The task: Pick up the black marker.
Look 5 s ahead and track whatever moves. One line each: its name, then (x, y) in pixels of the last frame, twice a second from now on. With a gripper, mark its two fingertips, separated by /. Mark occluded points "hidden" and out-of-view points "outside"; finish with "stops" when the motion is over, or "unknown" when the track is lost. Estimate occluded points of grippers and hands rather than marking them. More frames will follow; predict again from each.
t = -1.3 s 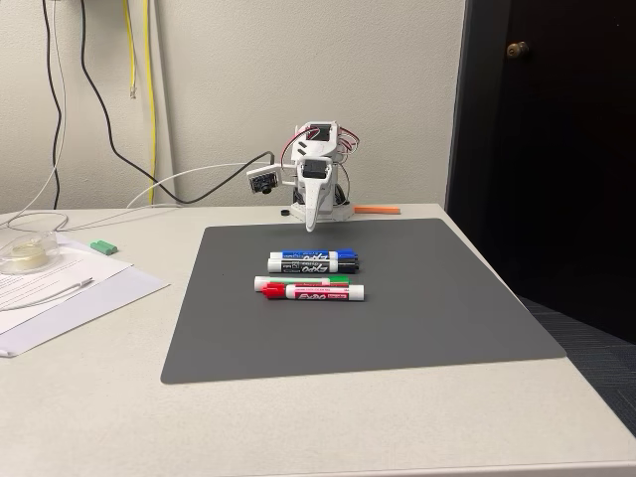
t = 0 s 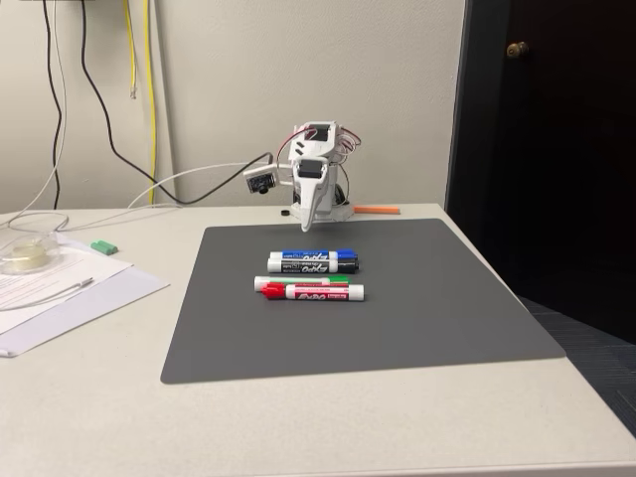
black Expo marker: (313, 266) (313, 266) (313, 266) (313, 266) (313, 266) (313, 266) (313, 266) (313, 269) (311, 267) (311, 262) (311, 183)
white robot gripper: (305, 231)/(306, 228) (303, 225)/(304, 223) (300, 220)/(301, 218) (296, 223)/(297, 220) (292, 241)/(293, 236) (302, 253)/(303, 247) (308, 261)/(308, 254) (310, 270)/(311, 262) (309, 271)/(310, 263) (309, 267)/(310, 259) (305, 185)/(306, 186)

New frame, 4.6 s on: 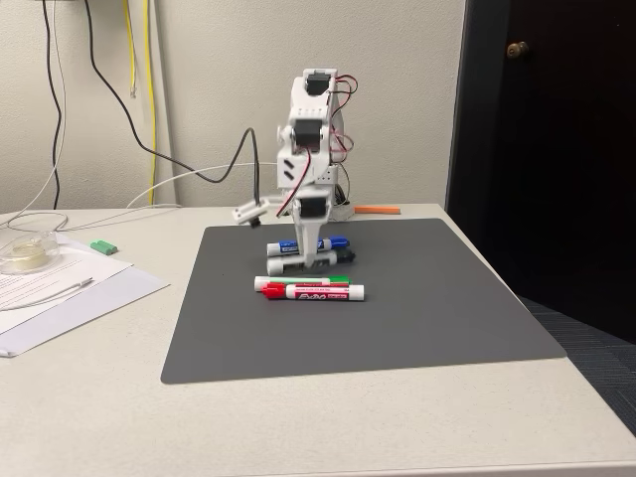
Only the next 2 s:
black Expo marker: (311, 261) (310, 174) (309, 140) (314, 137) (314, 136)
white robot gripper: (309, 266)/(310, 258) (304, 175)/(306, 178) (304, 137)/(305, 145) (310, 134)/(311, 142) (310, 133)/(311, 141)

